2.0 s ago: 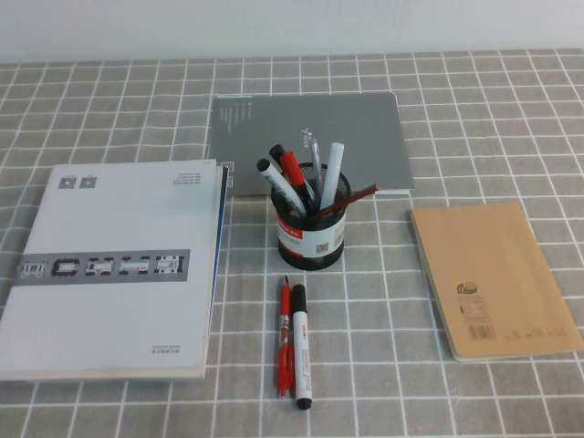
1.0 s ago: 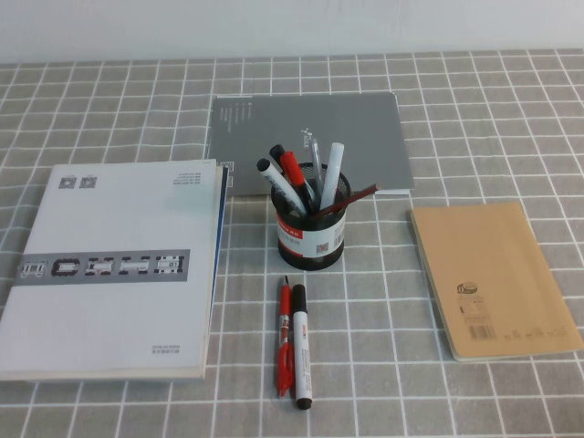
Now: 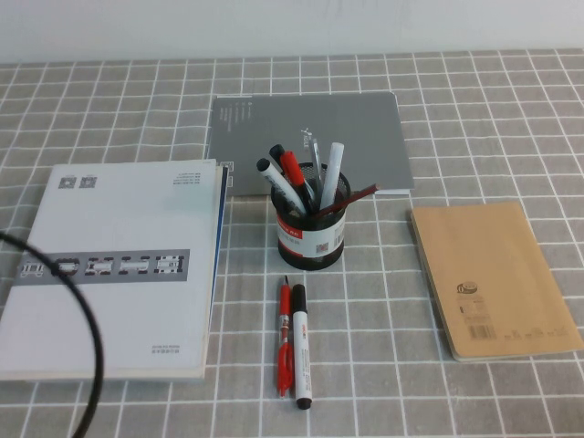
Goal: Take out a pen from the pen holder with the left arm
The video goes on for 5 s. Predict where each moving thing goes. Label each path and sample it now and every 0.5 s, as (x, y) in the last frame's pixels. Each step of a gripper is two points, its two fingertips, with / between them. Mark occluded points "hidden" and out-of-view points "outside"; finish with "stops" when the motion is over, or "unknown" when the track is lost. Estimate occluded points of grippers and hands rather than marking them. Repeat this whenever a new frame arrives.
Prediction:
white marker with black cap: (291, 198) (291, 198) (291, 198) (291, 198) (291, 198) (291, 198) (292, 198) (290, 160) (242, 147) (189, 192) (265, 321)
black robot gripper: outside (109, 165)/(136, 233) (209, 160)/(218, 221) (243, 167)/(243, 219) (275, 170)/(268, 215) (278, 171)/(274, 210) (278, 170)/(276, 193) (275, 129)/(270, 153) (238, 105)/(237, 134) (188, 134)/(201, 171) (263, 249)/(272, 270)

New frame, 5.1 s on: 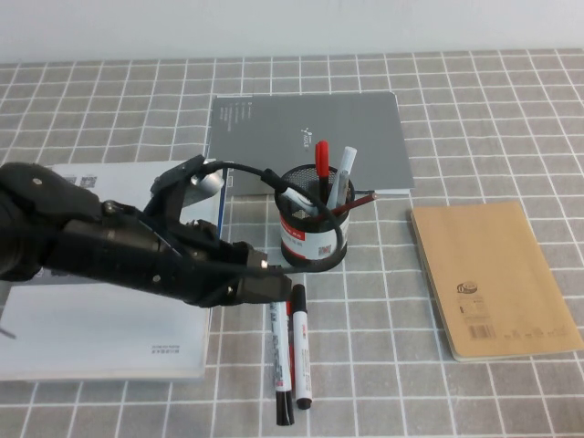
white marker with black cap: (280, 347) (255, 333) (259, 324) (268, 330) stops
black robot gripper: (277, 272)/(286, 290) (254, 268)/(259, 283) (252, 252)/(262, 274) (227, 238)/(245, 277) (178, 227)/(194, 281) (129, 216)/(144, 286) (116, 232)/(135, 337) (53, 252)/(89, 406) (0, 263)/(55, 408) outside outside

